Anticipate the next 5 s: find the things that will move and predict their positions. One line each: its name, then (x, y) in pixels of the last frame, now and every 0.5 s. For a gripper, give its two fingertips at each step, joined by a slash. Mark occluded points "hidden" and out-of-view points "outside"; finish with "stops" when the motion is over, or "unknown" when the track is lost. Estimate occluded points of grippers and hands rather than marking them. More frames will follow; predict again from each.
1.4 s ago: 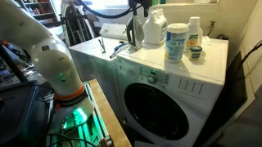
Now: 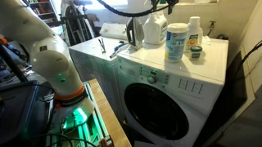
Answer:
white hinged canister lid: (178, 26) (178, 26) (178, 26) (178, 26) (178, 26) (178, 26) (176, 22) (172, 17) (166, 16) (161, 18) (155, 24)
gripper: (170, 14)/(156, 11) (187, 15)/(174, 7) (189, 22)/(179, 11) (190, 26)/(181, 15) (189, 27)/(180, 15) (188, 27)/(180, 14) (186, 21)/(179, 8) (178, 15)/(171, 1) (168, 11)/outside (160, 18)/(154, 3) (155, 23)/(148, 10)

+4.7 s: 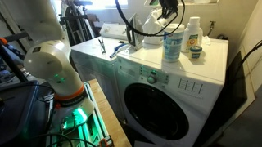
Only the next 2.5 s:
white hinged canister lid: (158, 20) (154, 26) stops
gripper: (158, 20)/(151, 6) (154, 27)/(146, 14) (155, 20)/(146, 9) (162, 9)/outside (174, 8)/(160, 0) (182, 1)/outside

